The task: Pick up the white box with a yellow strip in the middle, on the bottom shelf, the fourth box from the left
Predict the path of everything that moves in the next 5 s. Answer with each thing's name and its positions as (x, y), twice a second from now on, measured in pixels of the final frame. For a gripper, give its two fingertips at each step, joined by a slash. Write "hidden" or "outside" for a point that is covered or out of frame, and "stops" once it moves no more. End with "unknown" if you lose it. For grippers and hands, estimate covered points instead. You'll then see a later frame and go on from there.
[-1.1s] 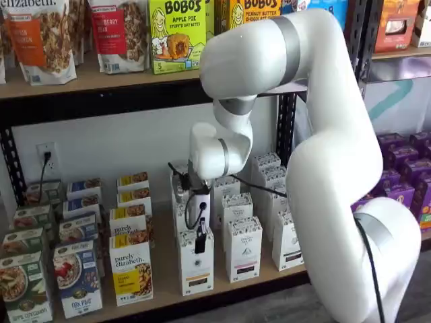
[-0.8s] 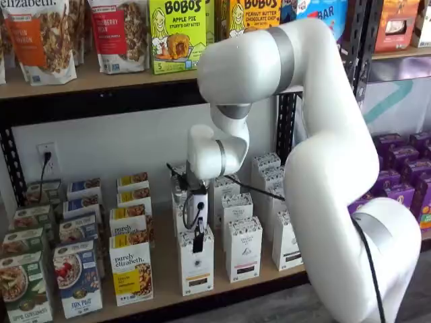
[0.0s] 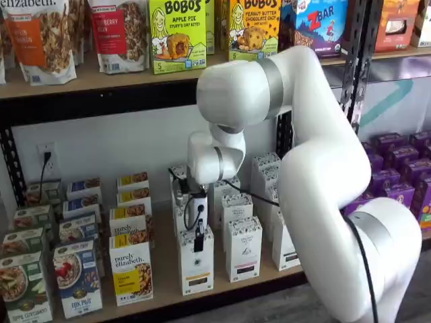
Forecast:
gripper: (198, 248)/(192, 229) (198, 248)/(192, 229) (199, 244)/(193, 225) (199, 247)/(193, 228) (199, 251)/(194, 231) (198, 252)/(193, 233) (200, 249)/(194, 230) (201, 253)/(195, 233) (201, 255)/(195, 236) (201, 255)/(197, 241) (202, 254)/(199, 243)

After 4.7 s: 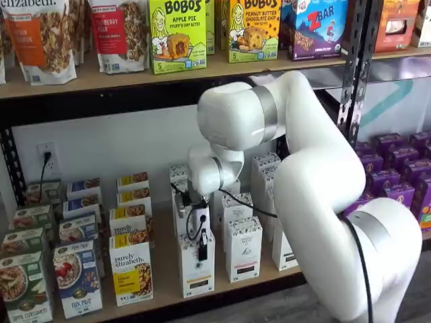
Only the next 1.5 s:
gripper: (202, 255)/(198, 242) (202, 253)/(199, 244) (204, 254)/(201, 245) (206, 259)/(203, 249)

